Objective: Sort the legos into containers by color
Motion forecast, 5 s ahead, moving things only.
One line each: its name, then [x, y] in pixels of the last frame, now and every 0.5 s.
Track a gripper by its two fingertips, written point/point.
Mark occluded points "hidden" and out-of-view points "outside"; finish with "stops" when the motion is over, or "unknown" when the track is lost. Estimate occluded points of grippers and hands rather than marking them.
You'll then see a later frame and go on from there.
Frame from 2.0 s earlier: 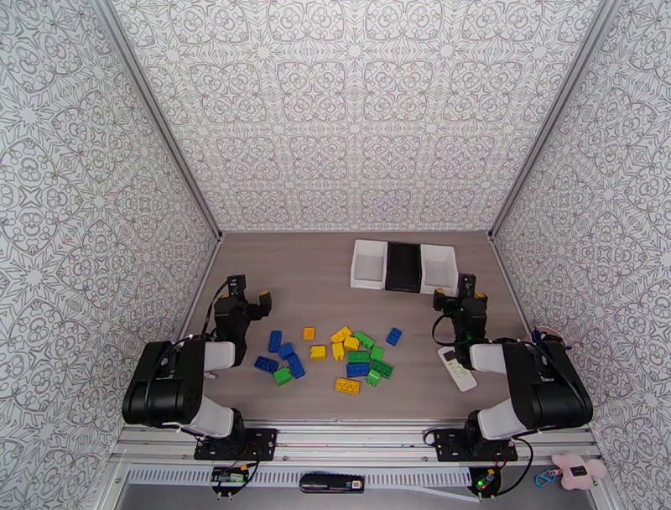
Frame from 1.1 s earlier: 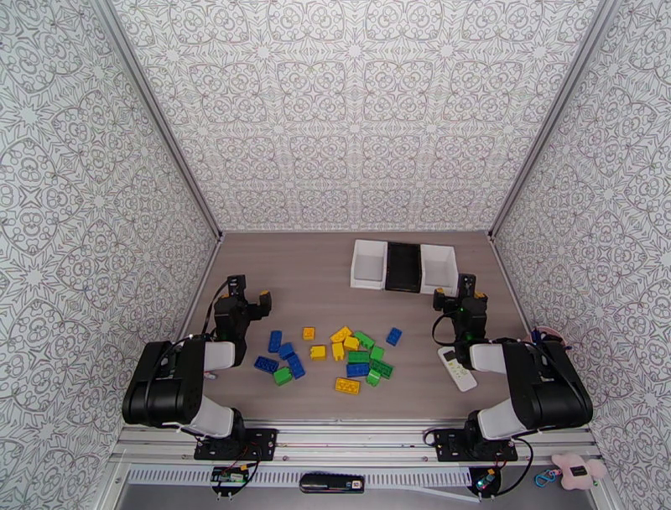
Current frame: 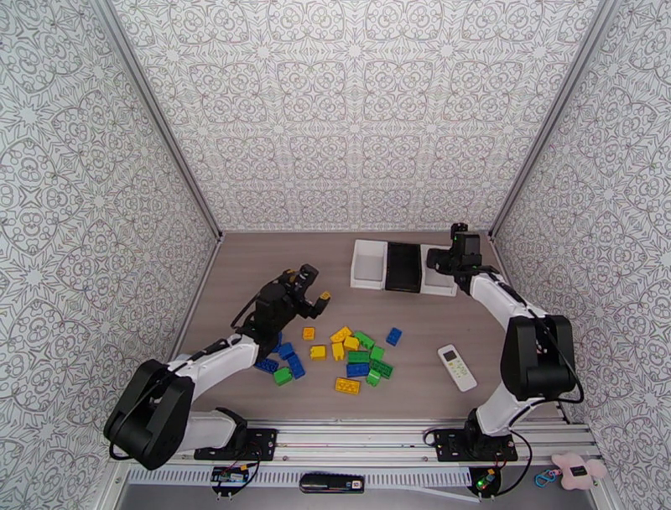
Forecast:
white and black three-bin container: [404, 267] [404, 267] [400, 268] [383, 271] [359, 274] stops
blue lego brick: [394, 336] [394, 336] [394, 336] [394, 336] [394, 336] [394, 336] [394, 336] [394, 336] [393, 338] [394, 328] [394, 281]
left gripper: [292, 275]/[327, 295] [325, 287]/[358, 313] [326, 289]/[360, 314] [312, 297]/[349, 318] [292, 304]/[333, 325] [293, 307]/[332, 334] [320, 315]/[342, 356] [326, 319]/[342, 362] [326, 320]/[342, 363] [326, 317]/[342, 361] [324, 308]/[346, 347]
right gripper: [431, 260]/[464, 262] [413, 271]/[439, 273] [413, 274]/[424, 275] [396, 276]/[406, 277] [371, 278]/[382, 279] [372, 283]/[395, 285] [379, 317]/[407, 320] [382, 331]/[407, 335] [386, 334]/[402, 335] [386, 324]/[402, 325] [387, 278]/[402, 279]

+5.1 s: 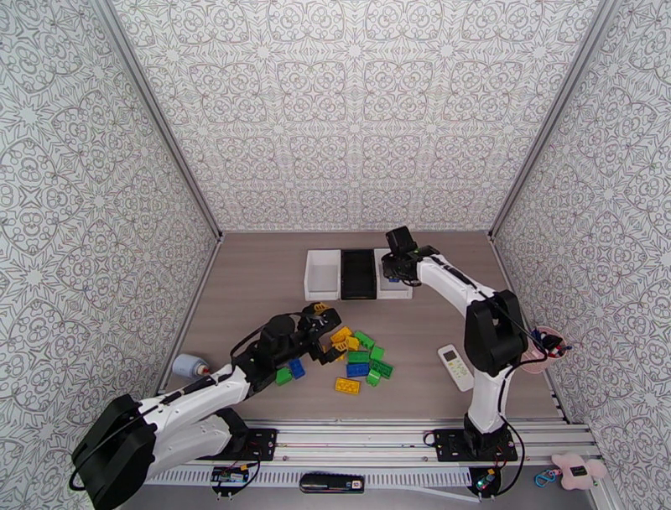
left gripper: [324, 306]/[346, 345] [323, 301]/[347, 340] [293, 300]/[330, 315] [283, 310]/[317, 311] [293, 323]/[320, 323] [299, 330]/[319, 330] [302, 334]/[317, 334] [306, 302]/[321, 302] [312, 270]/[327, 270] [305, 269]/[329, 269] [301, 275]/[330, 284]
right gripper: [387, 272]/[402, 273] [382, 266]/[405, 268] [382, 273]/[412, 273] [378, 288]/[412, 286] [376, 296]/[410, 294] [377, 297]/[411, 295] [377, 298]/[412, 296] [376, 298]/[411, 296] [376, 296]/[411, 294] [374, 301]/[409, 298] [369, 315]/[398, 308]

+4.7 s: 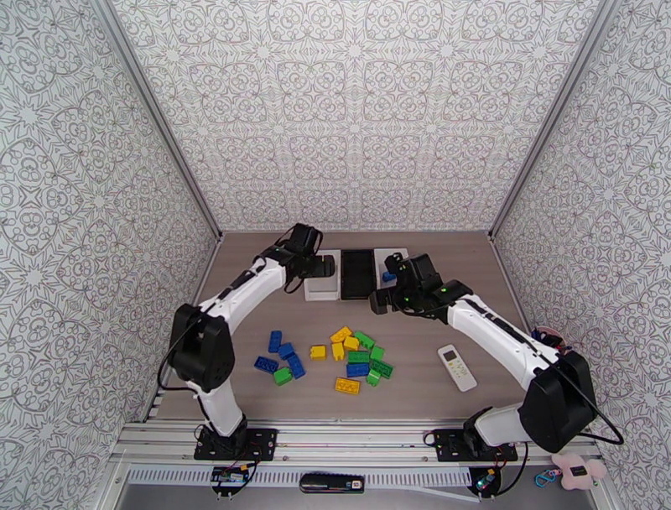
long green lego brick: [364, 340] [364, 340] [364, 340] [364, 330] [364, 318] [364, 305] [354, 276] [356, 282] stops
left gripper: [302, 269]/[330, 269] [300, 280]/[330, 294] [297, 291]/[329, 319] [298, 295]/[330, 327] [299, 298]/[331, 330] [301, 300]/[331, 334] [301, 300]/[331, 334] [296, 297]/[328, 330] [275, 307]/[308, 317] [267, 322]/[298, 324] [264, 333]/[289, 333]
right gripper: [373, 303]/[408, 299] [366, 322]/[391, 314] [358, 341]/[374, 329] [357, 336]/[371, 323] [358, 324]/[370, 313] [360, 313]/[370, 302] [350, 280]/[362, 274] [346, 277]/[366, 268] [344, 276]/[370, 263] [343, 292]/[369, 277] [344, 300]/[369, 284]

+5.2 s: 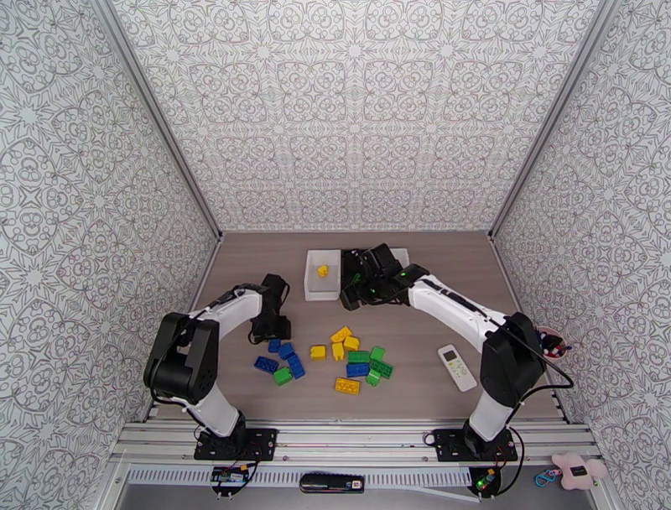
long blue lego brick: [275, 341] [276, 342] [299, 311] hidden hidden hidden [394, 276] stops
left gripper: [264, 337]/[286, 337] [268, 337]/[283, 337] [292, 306]/[307, 308] [331, 282]/[345, 285] [367, 262]/[381, 266] [381, 255]/[394, 259] [367, 259]/[392, 266] [338, 270]/[365, 289] [312, 291]/[342, 320] [315, 299]/[342, 333] [317, 308]/[342, 345]
right gripper: [345, 301]/[370, 285] [346, 301]/[372, 285] [357, 292]/[387, 281] [373, 290]/[406, 284] [387, 290]/[422, 288] [391, 292]/[427, 290] [392, 295]/[428, 293] [377, 313]/[411, 311] [367, 341]/[396, 340] [374, 346]/[397, 345] [380, 352]/[398, 351]

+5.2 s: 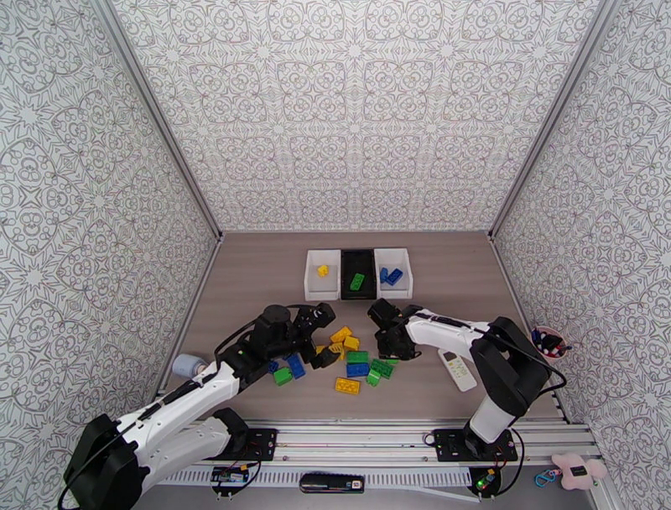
small green lego brick: [391, 358] [377, 322] [363, 287] [354, 265] [353, 265] [352, 264] [352, 264] [352, 264] [352, 264] hidden hidden
small blue lego brick: [287, 350] [287, 350] [287, 350] [287, 350] [287, 350] [287, 350] [289, 347] [293, 339] [298, 332] hidden hidden
left gripper: [318, 312]/[342, 350] [311, 308]/[339, 342] [304, 304]/[336, 334] [294, 306]/[328, 329] [279, 319]/[311, 328] [274, 335]/[301, 333] [277, 343]/[300, 337] [284, 337]/[302, 332] [290, 332]/[305, 326] [326, 301]/[340, 298] [361, 270]/[375, 269]
right gripper: [383, 354]/[398, 353] [369, 320]/[385, 319] [356, 287]/[372, 285] [347, 269]/[366, 265] [346, 276]/[371, 268] [347, 285]/[375, 275] [349, 292]/[379, 282] [352, 292]/[382, 282] [354, 293]/[386, 283] [368, 295]/[402, 290] [382, 298]/[417, 297]

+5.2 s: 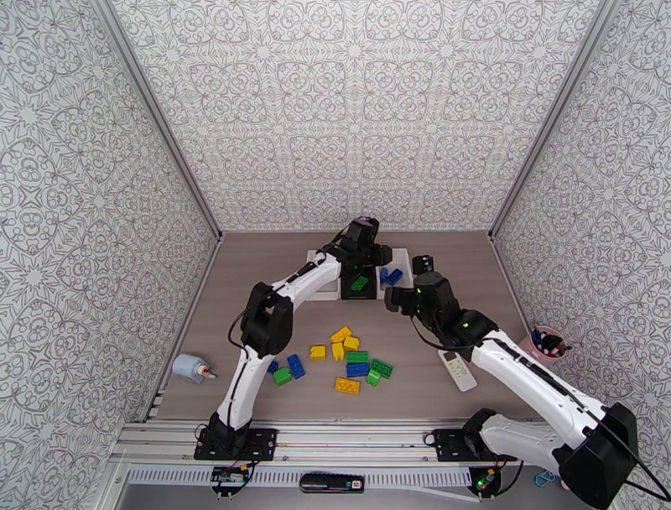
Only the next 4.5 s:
long dark green lego brick: [382, 368] [382, 368] [382, 368] [382, 368] [383, 367] [390, 366] [398, 375] [396, 370] [395, 366] [389, 348]
left gripper: [375, 257]/[389, 257] [357, 260]/[377, 266] [339, 263]/[366, 274] [318, 275]/[349, 297] [303, 296]/[335, 328] [306, 299]/[337, 333] [307, 300]/[338, 334] [308, 302]/[338, 336] stops
right gripper: [388, 299]/[424, 300] [379, 316]/[411, 312] [371, 334]/[399, 324] [367, 351]/[391, 338] [372, 364]/[390, 354] [380, 365]/[397, 357] [383, 361]/[408, 356] [384, 362]/[406, 356] [385, 363]/[403, 357] [382, 349]/[396, 342]

